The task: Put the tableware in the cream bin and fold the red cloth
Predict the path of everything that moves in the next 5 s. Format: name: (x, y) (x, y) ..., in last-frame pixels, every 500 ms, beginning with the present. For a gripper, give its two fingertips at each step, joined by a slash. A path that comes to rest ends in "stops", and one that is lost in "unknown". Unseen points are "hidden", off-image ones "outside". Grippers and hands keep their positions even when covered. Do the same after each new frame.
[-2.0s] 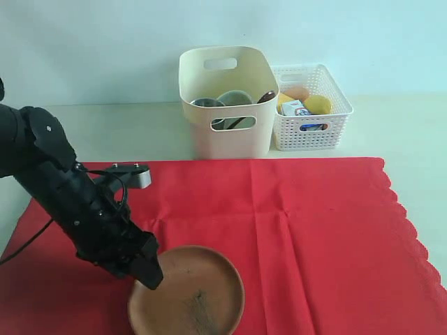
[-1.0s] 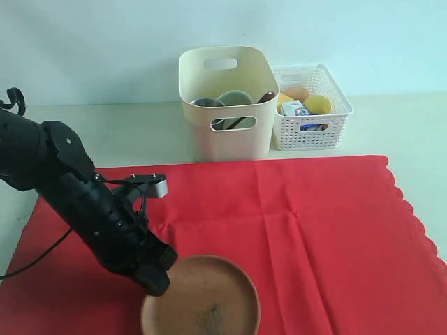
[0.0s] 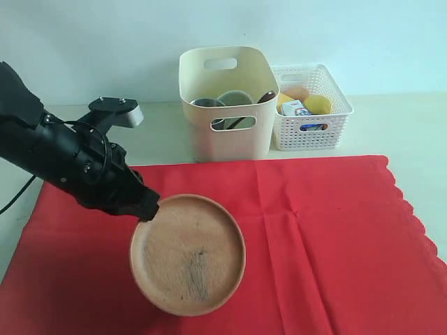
brown wooden plate: (188, 255) (200, 130) (205, 73) (217, 84) (225, 95) (226, 103) stops
robot's left gripper: (151, 214)/(155, 216) (161, 101)/(165, 101) (171, 18)/(175, 18) (182, 44)/(185, 44) (173, 35)/(199, 36) (144, 44)/(167, 43) (121, 115)/(145, 112) (70, 164)/(96, 162) (36, 204)/(65, 200) (13, 258)/(47, 251) (4, 276)/(40, 269)

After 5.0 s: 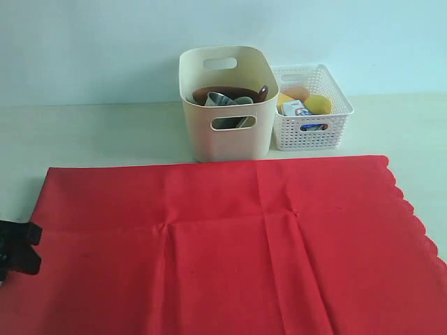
red cloth: (226, 253) (226, 253) (226, 253) (226, 253) (226, 253) (224, 252) (216, 250) (185, 245) (176, 241) (212, 246) (271, 251)
robot's left gripper: (4, 276)/(40, 269) outside/(25, 269) (1, 292)/(35, 282) (1, 292)/(35, 282) (2, 295)/(36, 285) (39, 287)/(57, 281) (42, 253)/(44, 252) outside (39, 142)/(42, 142) (181, 162)/(183, 162) (300, 206)/(305, 207)

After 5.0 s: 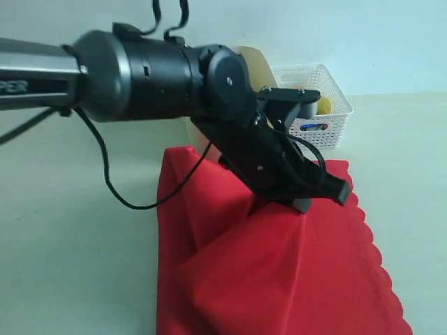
red cloth: (271, 251) (281, 254) (288, 260) (293, 259) (296, 258) (296, 258) (296, 258) (296, 258) (296, 258) (296, 258) (298, 253)
robot's left gripper: (300, 206)/(305, 207) (346, 229)/(394, 250) (347, 247)/(399, 287) (369, 178)/(441, 224) (337, 156)/(398, 211) (224, 119)/(274, 158) (129, 116)/(179, 145) (92, 95)/(144, 121) (99, 104)/(148, 134) (100, 102)/(149, 130) (98, 113)/(146, 143)
robot's right gripper: outside outside outside outside outside outside outside (393, 181)/(400, 176) (304, 245)/(335, 212) (281, 295)/(323, 264) (350, 258)/(353, 255)

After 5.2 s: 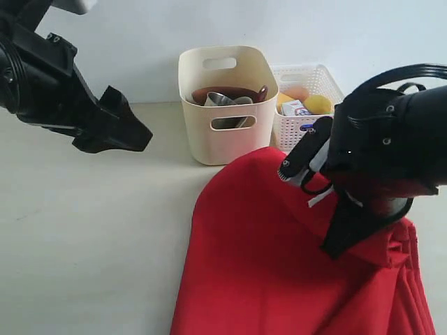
red cloth: (299, 251) (306, 247) (308, 248) stops
robot's left gripper: (98, 114)/(146, 144) (100, 118)/(148, 147) (106, 116)/(153, 145) (108, 134)/(153, 165) (165, 155)/(207, 168) (175, 139)/(216, 156) (177, 144)/(216, 162) (182, 155)/(213, 169) stops
robot's right gripper: (375, 215)/(376, 214) (355, 142)/(355, 140) (342, 158)/(375, 107) (360, 169)/(412, 144) (349, 178)/(389, 177) (379, 179)/(387, 175) (325, 111)/(329, 110) (292, 164)/(293, 163) (239, 148)/(240, 148) (226, 131)/(227, 131) (288, 165)/(289, 165)

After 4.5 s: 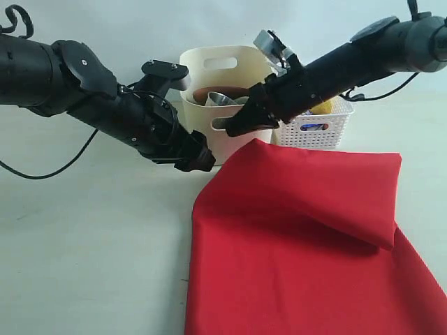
red cloth: (311, 248) (310, 248) (309, 247) (305, 245) (305, 245) (305, 245) (305, 245) (304, 245) (304, 245) (301, 245) (324, 247)
robot's left gripper: (182, 154)/(213, 167) (182, 154)/(213, 167) (182, 154)/(213, 167) (182, 154)/(213, 167) (182, 154)/(213, 167) (180, 166)/(211, 178) (156, 185)/(190, 198) (123, 132)/(164, 139) (68, 40)/(117, 41) outside outside
robot's right gripper: (226, 131)/(227, 131) (288, 165)/(289, 165) (231, 157)/(232, 157) (215, 128)/(216, 129) (234, 105)/(234, 105) (320, 113)/(320, 113) (370, 217)/(412, 215) (374, 262)/(425, 265) (367, 279)/(418, 284) (358, 277)/(385, 281) (390, 294)/(391, 294)

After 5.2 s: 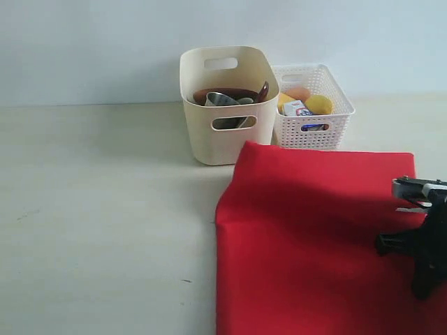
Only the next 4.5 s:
red cloth: (333, 248) (398, 253) (419, 250) (400, 250) (398, 250) (396, 250) (420, 248) (440, 234) (440, 213) (435, 181)
robot's right gripper: (421, 303)/(423, 303) outside outside outside (444, 187)/outside (421, 187)/(438, 197) outside outside outside outside

